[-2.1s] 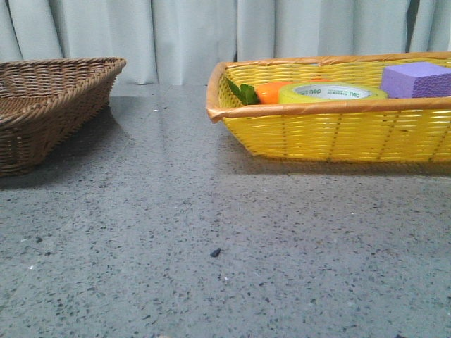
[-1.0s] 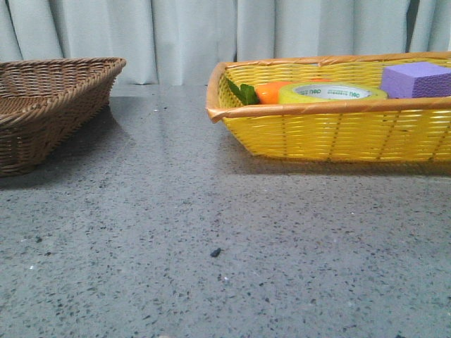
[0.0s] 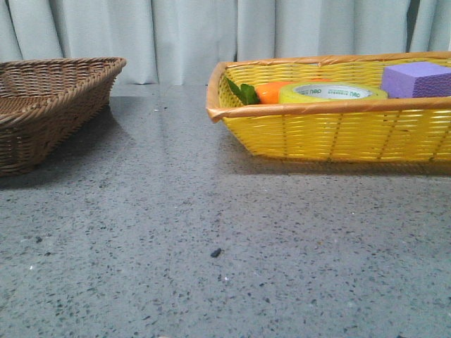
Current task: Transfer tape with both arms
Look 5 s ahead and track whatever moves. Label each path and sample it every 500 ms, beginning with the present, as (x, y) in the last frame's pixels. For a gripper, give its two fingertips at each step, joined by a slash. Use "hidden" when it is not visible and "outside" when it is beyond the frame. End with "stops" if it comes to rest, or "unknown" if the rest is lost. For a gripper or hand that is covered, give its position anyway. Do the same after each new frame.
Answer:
yellow tape roll: (333, 104) (333, 104) (333, 104) (333, 104) (333, 104) (333, 104) (333, 104) (333, 104) (335, 103) (340, 100) (345, 97)
right gripper: outside outside outside outside outside outside outside (351, 6)/(399, 12) (279, 72)/(318, 72) (285, 92)/(313, 91) (290, 113)/(307, 110)

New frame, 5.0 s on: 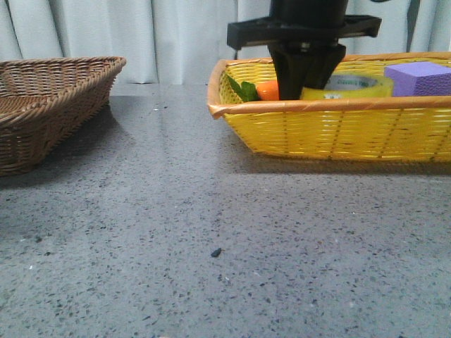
yellow tape roll: (345, 97) (201, 44) (115, 36) (117, 94) (120, 152) (121, 187) (121, 187) (121, 187) (122, 187) (127, 184) (82, 71)
left gripper: outside outside outside outside outside outside outside (112, 81)/(92, 71) (182, 205)/(172, 164) (178, 206)/(169, 173) outside
right gripper: (290, 113)/(307, 110) outside outside outside outside (55, 83)/(92, 77) outside outside outside outside outside

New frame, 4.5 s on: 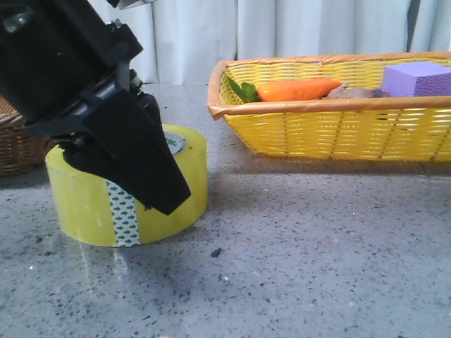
yellow tape roll: (127, 184) (82, 71) (34, 11) (4, 50) (9, 93) (10, 96) (11, 100) stops
left gripper: (178, 206)/(169, 173) outside outside outside (25, 101)/(19, 93) outside outside outside outside outside outside

